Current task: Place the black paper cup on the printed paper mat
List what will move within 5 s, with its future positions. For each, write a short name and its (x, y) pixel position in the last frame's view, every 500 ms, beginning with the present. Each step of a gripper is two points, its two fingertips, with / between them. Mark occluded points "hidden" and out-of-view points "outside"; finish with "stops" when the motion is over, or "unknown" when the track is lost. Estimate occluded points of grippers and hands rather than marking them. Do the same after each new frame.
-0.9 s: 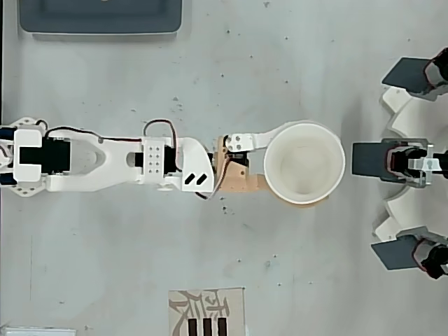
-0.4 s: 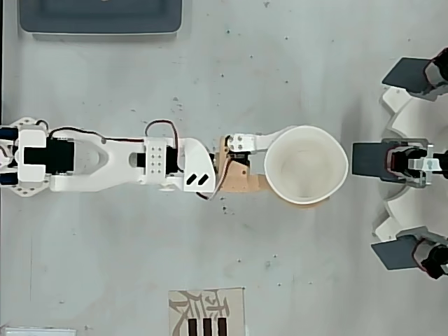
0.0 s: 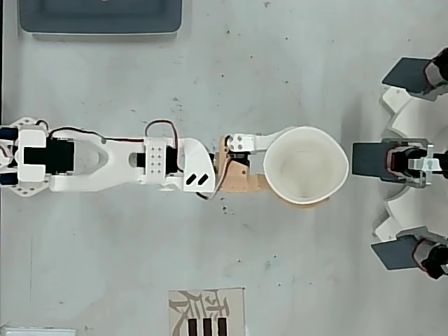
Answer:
black paper cup with white interior: (305, 165) (283, 165) (254, 166) (224, 172) (209, 217) (189, 265) (160, 310) (171, 318) (183, 325) (195, 333) (199, 333)
gripper: (306, 171)/(306, 166) (285, 171)/(285, 165) (255, 170)/(255, 165) (227, 175)/(228, 170) (212, 218)/(214, 213) (192, 264)/(194, 260) (164, 304)/(167, 300) outside outside outside outside

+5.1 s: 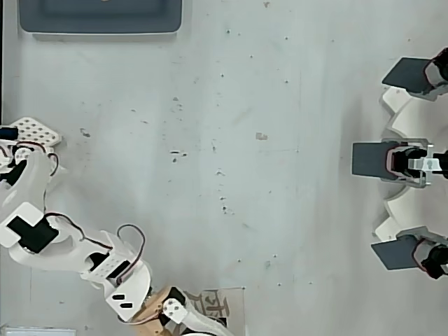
gripper: outside outside outside/(223, 334) outside/(206, 314) (144, 332)/(191, 292) (168, 270)/(201, 214) (189, 210)/(204, 152) (208, 163)/(209, 118) (251, 159)/(251, 127) (291, 159)/(291, 137) (305, 159)/(305, 149)

